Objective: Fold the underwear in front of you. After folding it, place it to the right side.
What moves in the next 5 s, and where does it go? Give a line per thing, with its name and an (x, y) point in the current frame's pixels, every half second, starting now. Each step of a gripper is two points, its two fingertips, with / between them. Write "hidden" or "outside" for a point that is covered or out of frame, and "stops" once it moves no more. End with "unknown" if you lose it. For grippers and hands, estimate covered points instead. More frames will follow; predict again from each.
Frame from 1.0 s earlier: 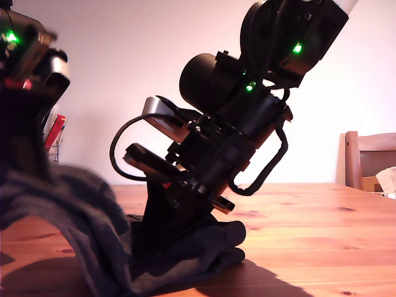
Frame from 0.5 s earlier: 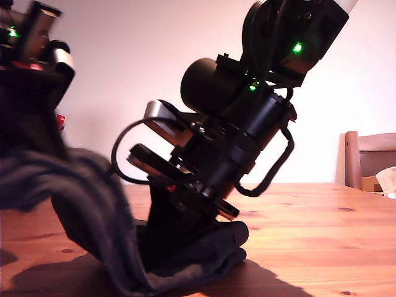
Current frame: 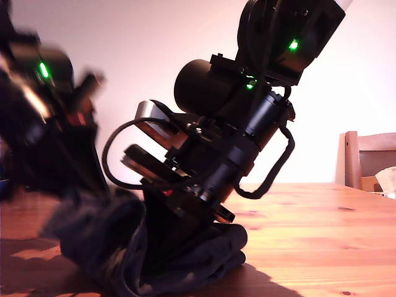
dark gray underwear: (145, 249) (153, 246) (154, 244) (153, 240) (153, 236) (161, 231) (171, 232) (180, 232) (189, 232) (192, 233) (192, 234)
robot's left gripper: (110, 216)/(113, 213) (126, 211)/(129, 208) (133, 212)/(136, 208) (131, 214)/(146, 196) (142, 202)/(158, 180) (153, 190)/(167, 168) (168, 187)/(182, 166) (193, 188)/(206, 168) (207, 170)/(216, 148) (189, 166)/(191, 161) (176, 203)/(176, 202)
robot's right gripper: (129, 280)/(129, 280) (143, 232)/(144, 232) (150, 221)/(150, 222) (128, 217)/(132, 218) (115, 164)/(135, 169) (110, 167)/(134, 164) (130, 157)/(152, 154) (193, 144)/(210, 141) (209, 122)/(225, 121) (212, 120)/(224, 120) (226, 115)/(227, 115)

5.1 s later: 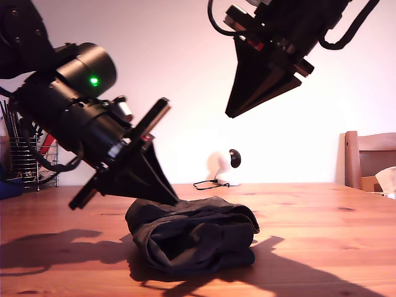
dark gray underwear: (192, 234) (197, 236) (198, 233) (199, 234) (210, 232) (268, 222) (344, 218) (352, 221) (352, 224) stops
robot's left gripper: (180, 204)/(180, 204) (196, 236)/(196, 235) (212, 193)/(213, 193) (138, 150)/(139, 150) (127, 156)/(127, 156) (128, 154)/(128, 154) (129, 154)/(129, 154) (133, 146)/(133, 146) (116, 87)/(116, 87) (81, 36)/(81, 36) (73, 44)/(73, 44)
robot's right gripper: (227, 115)/(227, 115) (228, 120)/(229, 120) (217, 113)/(218, 114) (186, 160)/(186, 160) (183, 242)/(183, 242) (261, 234)/(261, 234) (342, 240)/(342, 240) (346, 233)/(346, 233) (295, 115)/(296, 115) (298, 49)/(299, 49) (309, 16)/(309, 16)

